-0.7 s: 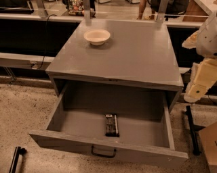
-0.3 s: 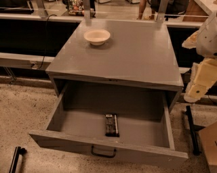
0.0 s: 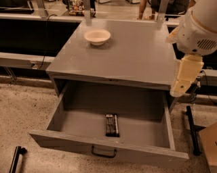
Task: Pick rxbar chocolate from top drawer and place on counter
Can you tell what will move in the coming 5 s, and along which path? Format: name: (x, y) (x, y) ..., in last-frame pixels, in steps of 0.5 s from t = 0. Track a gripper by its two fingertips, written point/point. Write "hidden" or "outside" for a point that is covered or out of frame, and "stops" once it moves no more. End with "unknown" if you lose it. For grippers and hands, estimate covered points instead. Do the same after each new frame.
white robot gripper with yellow fingers: (166, 41)/(174, 95) (129, 43)/(147, 95) (112, 43)/(136, 92) (106, 46)/(134, 92) (102, 57)/(134, 97) (98, 69)/(133, 102) (93, 81)/(131, 108) (89, 94)/(127, 115) (86, 105)/(125, 118) (85, 113)/(123, 120) (84, 118)/(122, 123)

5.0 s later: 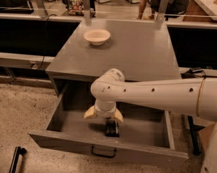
black rxbar chocolate bar: (112, 125) (110, 126) (108, 126) (102, 125) (109, 119) (118, 111) (125, 96) (131, 73) (135, 58) (136, 55) (135, 61)
white robot gripper with yellow fingers: (84, 118)/(122, 123) (92, 121)/(119, 123) (99, 123)/(115, 124) (94, 122)/(108, 124) (102, 113)/(116, 118) (112, 103)/(126, 110) (119, 88)/(133, 95) (125, 65)/(140, 74) (131, 49)/(143, 61) (134, 45)/(143, 59) (133, 45)/(146, 65)

